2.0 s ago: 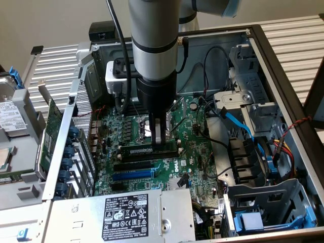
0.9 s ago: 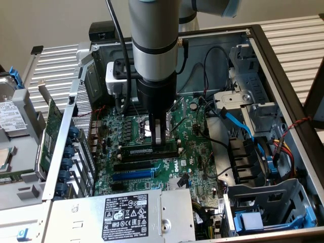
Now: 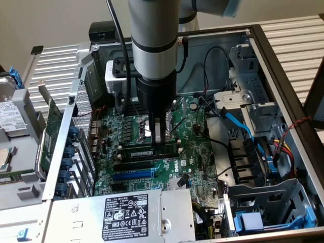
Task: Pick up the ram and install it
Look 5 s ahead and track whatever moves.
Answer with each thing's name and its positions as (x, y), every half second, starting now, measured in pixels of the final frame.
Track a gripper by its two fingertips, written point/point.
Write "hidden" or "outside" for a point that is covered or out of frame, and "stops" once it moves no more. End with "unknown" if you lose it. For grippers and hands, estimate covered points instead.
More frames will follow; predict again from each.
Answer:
black robot gripper: (158, 151)/(158, 146) (158, 148)/(158, 144) (157, 145)/(157, 142) (157, 144)/(157, 141) (157, 143)/(157, 141) (156, 143)/(156, 141) (154, 144)/(154, 142) (151, 144)/(151, 142) (149, 146)/(149, 144) stops

